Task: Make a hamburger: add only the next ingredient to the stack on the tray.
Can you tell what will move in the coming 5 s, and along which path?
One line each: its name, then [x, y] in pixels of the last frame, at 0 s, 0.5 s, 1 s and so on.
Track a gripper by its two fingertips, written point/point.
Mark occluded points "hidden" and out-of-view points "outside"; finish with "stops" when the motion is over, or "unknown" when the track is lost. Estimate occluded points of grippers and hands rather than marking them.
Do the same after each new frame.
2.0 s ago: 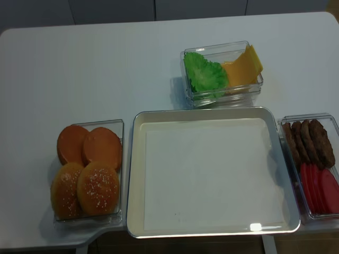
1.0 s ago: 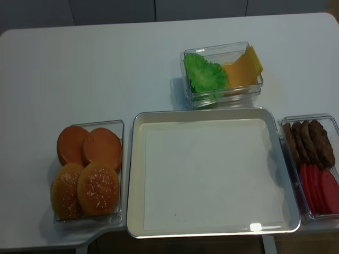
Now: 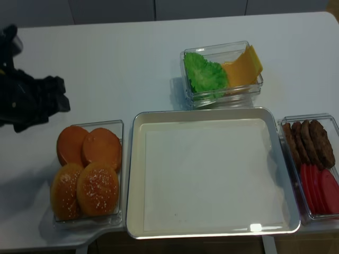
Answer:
bottom bun: [74, 146] [74, 146] [74, 146] [75, 142] [71, 120] [88, 93] [134, 114] [180, 134] [222, 153] [220, 158] [203, 148]
black robot gripper: [69, 105]/[50, 116] [70, 121]/[52, 133] [75, 134]/[60, 145] [72, 131]/[64, 137] [65, 106]/[59, 111] [81, 78]/[73, 83] [127, 98]/[120, 104] [174, 119]/[167, 124] [217, 139]/[210, 144] [215, 143]/[208, 148] [201, 138]/[194, 142]

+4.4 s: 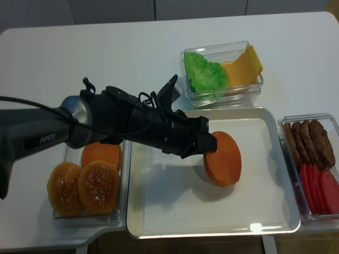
bottom bun: [222, 159] [205, 149] [187, 140] [177, 134] hidden hidden [201, 148] [202, 149] [204, 151] [207, 157] [208, 162]
black robot gripper: [217, 144]/[210, 149] [203, 138]/[195, 143] [189, 133]/[181, 138] [183, 131]/[176, 137] [187, 134]/[184, 141] [191, 137]/[192, 146] [199, 143]/[201, 152] [202, 145]/[204, 154] [205, 148]/[207, 157] [210, 143]/[211, 162] [212, 141]/[213, 166]

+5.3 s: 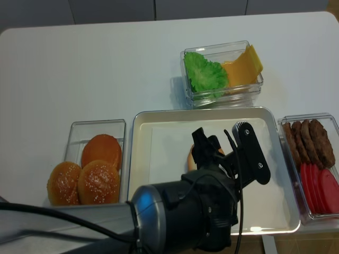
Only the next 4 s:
black robot gripper: [211, 143]/[213, 168] [197, 141]/[187, 150] [156, 131]/[141, 132] [77, 109]/[63, 116] [29, 95]/[16, 107] outside outside outside outside

